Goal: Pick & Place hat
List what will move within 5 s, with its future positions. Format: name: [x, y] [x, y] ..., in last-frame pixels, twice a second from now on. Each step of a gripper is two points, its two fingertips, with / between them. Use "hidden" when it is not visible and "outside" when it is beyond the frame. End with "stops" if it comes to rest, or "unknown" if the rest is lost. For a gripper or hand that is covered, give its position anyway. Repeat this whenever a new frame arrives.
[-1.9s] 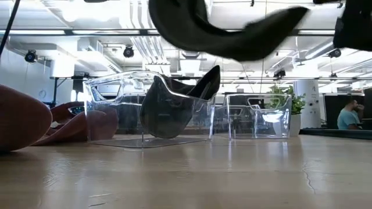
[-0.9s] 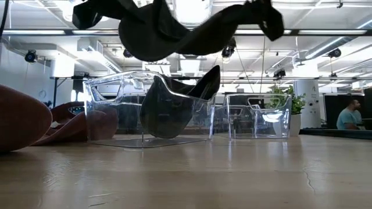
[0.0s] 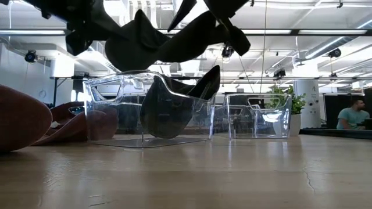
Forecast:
dark green cap: [159, 41] [164, 47] [166, 57] [169, 67] [172, 73] [171, 79] [168, 87] [166, 94] [165, 95] [165, 95] [159, 96]
dark green cap: [176, 105] [176, 105] [176, 105] [176, 105] [176, 105] [176, 105] [176, 105] [176, 106] [176, 106] [176, 106] [167, 106]
robot's left gripper: [129, 32]/[129, 32] [136, 38]/[136, 38] [138, 48]/[139, 47] [135, 64]/[140, 58] [104, 83]/[104, 77] [98, 81]/[95, 74] [103, 77]/[99, 67] [107, 72]/[103, 63] [110, 67]/[107, 58] [84, 78]/[76, 75] [94, 87]/[87, 85]
robot's right gripper: [170, 32]/[185, 50] [175, 46]/[187, 58] [182, 58]/[183, 59] [190, 67]/[191, 67] [198, 72]/[199, 72] [188, 77]/[188, 77] [191, 84]/[191, 85] [188, 86]/[194, 89] [184, 84]/[197, 91] [207, 98]/[215, 102] [196, 115]/[203, 116]

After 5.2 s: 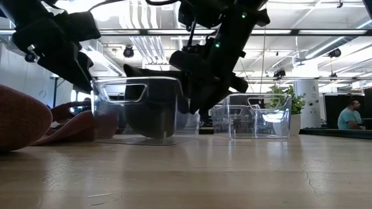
dark green cap: [163, 106] [154, 106] [157, 106] stops
dusty pink cap: [12, 118] [12, 118] [12, 118] [12, 118] [12, 118] [12, 118] [12, 118] [12, 118] [11, 118] [23, 114] [105, 90]
robot's left gripper: [97, 87]/[92, 84] [107, 85]/[104, 82] [107, 89]/[107, 87] [117, 57]/[125, 43] [113, 49]/[126, 31] [78, 35]/[85, 7] outside outside [49, 74]/outside [27, 125]/outside [0, 104]/outside
robot's right gripper: [193, 112]/[200, 113] [191, 107]/[197, 108] [198, 82]/[204, 84] [221, 45]/[224, 49] [235, 45]/[236, 49] [231, 47]/[233, 50] [211, 31]/[214, 38] [245, 27]/[248, 43] [321, 37]/[318, 53] [322, 36]/[319, 52] [316, 38]/[313, 51]

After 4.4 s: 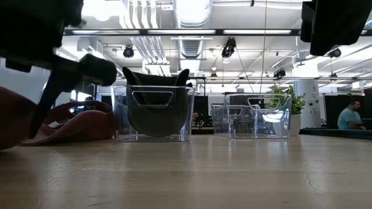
dusty pink cap: [7, 118] [89, 94] [171, 71] [228, 41] [232, 31] [214, 53] [242, 54] [287, 36] [263, 63] [245, 81] [262, 65]
robot's left gripper: [29, 122]/outside [12, 105]/outside [8, 88]/[6, 87] outside [129, 7]/[129, 6] [24, 19]/[24, 17] outside outside [89, 18]/[89, 16] outside outside
robot's right gripper: [322, 36]/[319, 53] [318, 38]/[314, 51] [338, 17]/[330, 34] outside outside [368, 50]/[371, 62] outside outside outside outside outside

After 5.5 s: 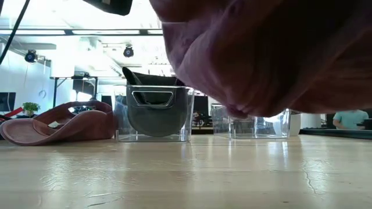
dusty pink cap: [279, 49] [267, 70] [250, 73] [258, 74] [267, 75] [273, 82] [274, 111] [279, 112] [281, 103] [284, 99] [278, 102]
robot's left gripper: outside [165, 5]/[166, 3] [149, 30]/[149, 29] [124, 29]/[124, 28] [183, 17]/[183, 16] [197, 49]/[198, 48] [190, 81]/[191, 80] [193, 90]/[194, 89] [196, 89]/[197, 88] [198, 85]/[199, 84] [198, 78]/[199, 76]
robot's right gripper: outside [297, 21]/[297, 33] [370, 81]/[368, 87] outside [308, 70]/[308, 79] [246, 84]/[248, 93] [265, 126]/[266, 134] [271, 75]/[271, 95] [267, 22]/[259, 53] [268, 51]/[265, 72] [284, 95]/[279, 111]

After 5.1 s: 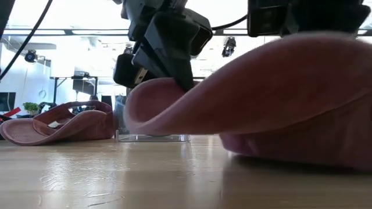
dusty pink cap: [276, 103] [279, 122] [282, 127] [279, 129] [282, 127] [289, 126] [295, 125] [297, 117] [300, 110] [303, 108] [307, 98]
robot's left gripper: [191, 82]/[192, 81] [193, 88]/[194, 87] [198, 92]/[199, 92] [191, 96]/[192, 95] [197, 91]/[198, 90] [188, 98]/[189, 96] [205, 92]/[206, 91] [212, 91]/[214, 89] [221, 87]/[222, 86] [223, 86]/[224, 85] [232, 77]/[233, 76]
robot's right gripper: [292, 91]/[286, 106] [322, 141]/[313, 149] [330, 124]/[318, 133] [281, 116]/[280, 123] [273, 151]/[276, 152] [280, 122]/[281, 125] [322, 129]/[316, 136] [358, 136]/[344, 148] [353, 70]/[333, 91] [333, 64]/[321, 81] outside

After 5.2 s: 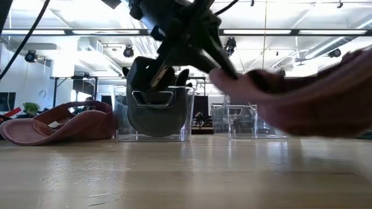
dusty pink cap: [308, 94] [312, 81] [316, 75] [319, 68] [317, 66] [284, 35] [254, 9] [251, 5] [254, 9] [249, 39] [244, 69]
robot's left gripper: [235, 71]/[237, 69] [245, 58]/[246, 57] [248, 54]/[249, 53] [253, 47]/[254, 45] [253, 48]/[254, 46] [244, 11]/[245, 10] outside [220, 16]/[220, 15] [234, 12]/[234, 11] [231, 49]/[232, 48] [220, 78]/[221, 78]
robot's right gripper: outside outside outside outside outside outside outside [349, 20]/[359, 28] [327, 9]/[336, 19] [321, 25]/[331, 34] [307, 50]/[320, 55]

